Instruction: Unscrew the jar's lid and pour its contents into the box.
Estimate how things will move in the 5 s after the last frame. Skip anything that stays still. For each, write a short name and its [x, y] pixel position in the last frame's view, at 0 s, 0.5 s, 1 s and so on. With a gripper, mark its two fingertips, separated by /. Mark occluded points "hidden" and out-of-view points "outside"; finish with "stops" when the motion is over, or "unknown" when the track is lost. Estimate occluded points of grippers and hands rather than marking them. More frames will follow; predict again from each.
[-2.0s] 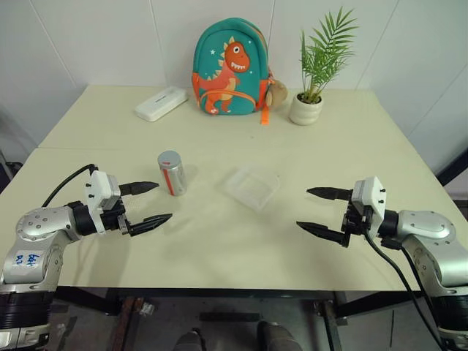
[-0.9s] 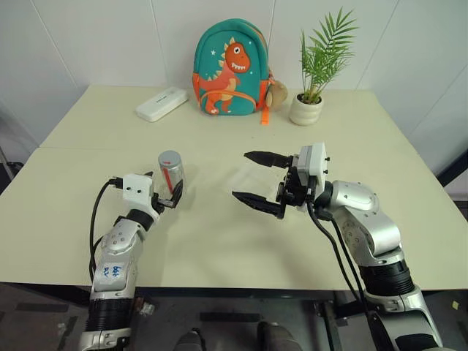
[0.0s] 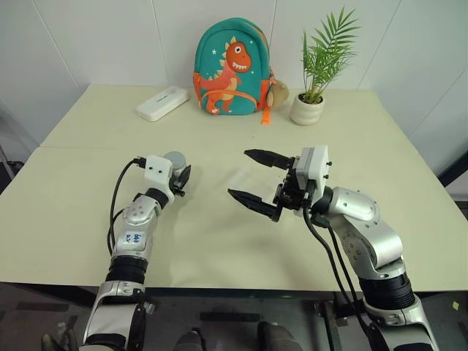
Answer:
silver jar with red stripe: [176, 175] [187, 173] [204, 182] [209, 183] [209, 182] [208, 182] [208, 187] [210, 199] [211, 202] [202, 190] [201, 186]
gray lid with red mark: [174, 160] [183, 155] [200, 164] [205, 165] [206, 163] [205, 163] [204, 167] [210, 179] [213, 181] [202, 169] [200, 165]
left gripper: [167, 161]/[191, 165] [197, 154]/[209, 168] [215, 164]/[225, 179] [218, 165]/[229, 180] [220, 163]/[231, 180] [220, 163]/[230, 180] [218, 168]/[228, 186] [226, 184]/[232, 205] [227, 187]/[233, 209] [224, 175]/[227, 196] [222, 172]/[225, 192]
right gripper: [244, 151]/[227, 189] [229, 135]/[209, 166] [203, 147]/[182, 176] [203, 148]/[187, 169] [205, 150]/[194, 169] [206, 152]/[190, 180] [202, 153]/[188, 175] [203, 164]/[201, 189] [206, 166]/[208, 193] [207, 155]/[204, 189] [199, 146]/[191, 180]

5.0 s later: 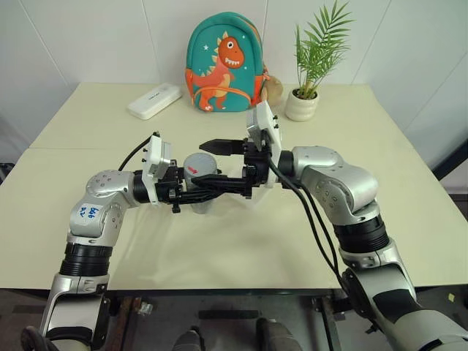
right gripper: [199, 146]/[191, 180] [199, 142]/[191, 175] [212, 137]/[205, 169] [229, 134]/[221, 163] [200, 145]/[190, 177] [224, 136]/[213, 164] [247, 126]/[236, 151] [218, 135]/[207, 162] [191, 145]/[180, 176] [196, 145]/[185, 176] [218, 141]/[210, 171]

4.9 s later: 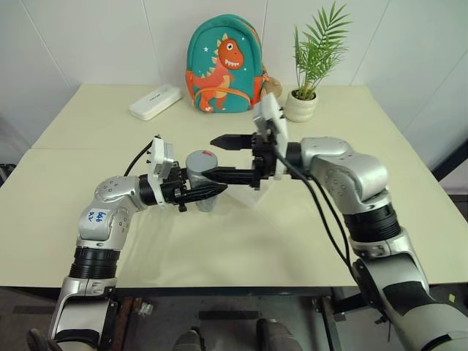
right gripper: [210, 143]/[201, 173] [252, 136]/[244, 160] [206, 148]/[196, 177] [189, 146]/[178, 176] [200, 144]/[188, 175] [214, 139]/[204, 167] [204, 144]/[195, 173] [187, 152]/[178, 184] [195, 150]/[185, 181] [200, 149]/[191, 179] [205, 148]/[196, 178]

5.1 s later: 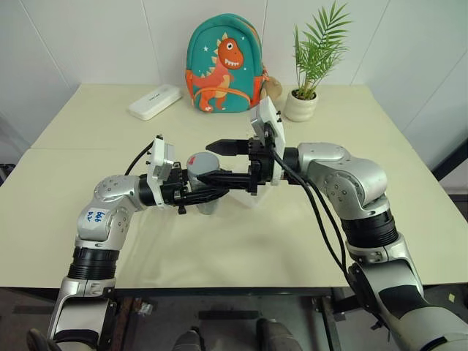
silver jar with red stripe: [205, 186] [205, 186] [204, 186] [199, 184] [197, 172] [195, 147] [222, 134] [234, 115] [249, 138] [233, 133] [190, 139]
gray lid with red mark: [203, 164] [203, 163] [201, 162] [277, 173] [316, 195] [317, 202] [325, 205] [325, 205] [328, 206] [328, 207] [324, 205]
left gripper: [226, 171]/[230, 190] [225, 171]/[230, 189] [224, 170]/[229, 188] [219, 169]/[224, 186] [216, 157]/[221, 174] [213, 134]/[219, 148] [233, 125]/[241, 137] [240, 121]/[252, 104] [257, 129]/[270, 135] [241, 129]/[246, 127] [192, 137]/[197, 126]
right gripper: [205, 148]/[196, 177] [196, 148]/[188, 179] [193, 149]/[186, 171] [276, 162]/[263, 176] [318, 175]/[301, 187] [318, 156]/[295, 177] [299, 171]/[279, 195] [317, 182]/[295, 204] [314, 184]/[291, 203] [313, 182]/[290, 201] [310, 179]/[287, 199]

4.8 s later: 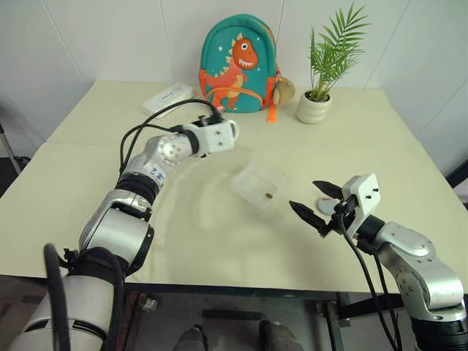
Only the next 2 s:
silver jar with red stripe: [217, 124] [149, 161] [117, 180] [110, 184] [107, 184]
gray lid with red mark: [327, 206] [320, 204] stops
left gripper: [224, 127]/[222, 110] [143, 151]/[160, 149] [104, 164]/[133, 168] [94, 179]/[128, 184] [87, 205]/[118, 212]
right gripper: [312, 182]/[289, 201] [306, 175]/[285, 196] [292, 171]/[275, 198] [278, 172]/[267, 206] [276, 179]/[270, 216]

